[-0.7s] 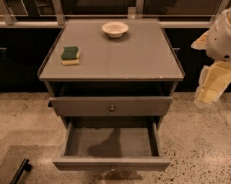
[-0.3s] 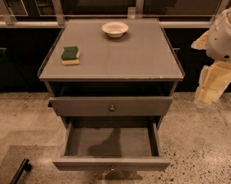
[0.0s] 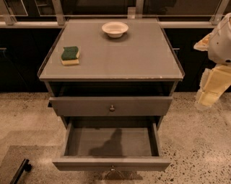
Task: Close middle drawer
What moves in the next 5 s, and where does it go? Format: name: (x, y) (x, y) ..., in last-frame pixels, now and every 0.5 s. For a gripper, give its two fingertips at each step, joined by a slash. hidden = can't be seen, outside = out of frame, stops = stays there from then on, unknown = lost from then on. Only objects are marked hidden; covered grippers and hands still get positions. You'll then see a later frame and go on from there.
robot gripper: (195, 47)/(201, 107) (200, 78)/(197, 138) (193, 110)/(185, 160) (183, 135)/(173, 170) (175, 143)/(167, 161) (171, 149)/(171, 154) (175, 155)/(175, 159) (177, 162)/(176, 164) (170, 164)/(170, 166) (167, 165)/(166, 168) (163, 162)/(163, 165)

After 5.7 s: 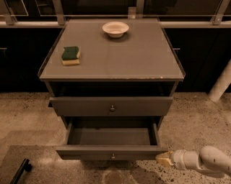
grey drawer with round knob: (112, 138) (112, 134) (112, 130) (112, 126) (113, 122) stops
robot gripper: (156, 157)/(156, 159) (154, 151)/(154, 153) (151, 145)/(151, 147) (148, 138)/(148, 140) (146, 134)/(147, 136) (145, 132)/(145, 134) (147, 133)/(147, 135) (151, 136)/(151, 138) (163, 147)/(163, 150) (162, 148)/(160, 153) (165, 144)/(157, 156)

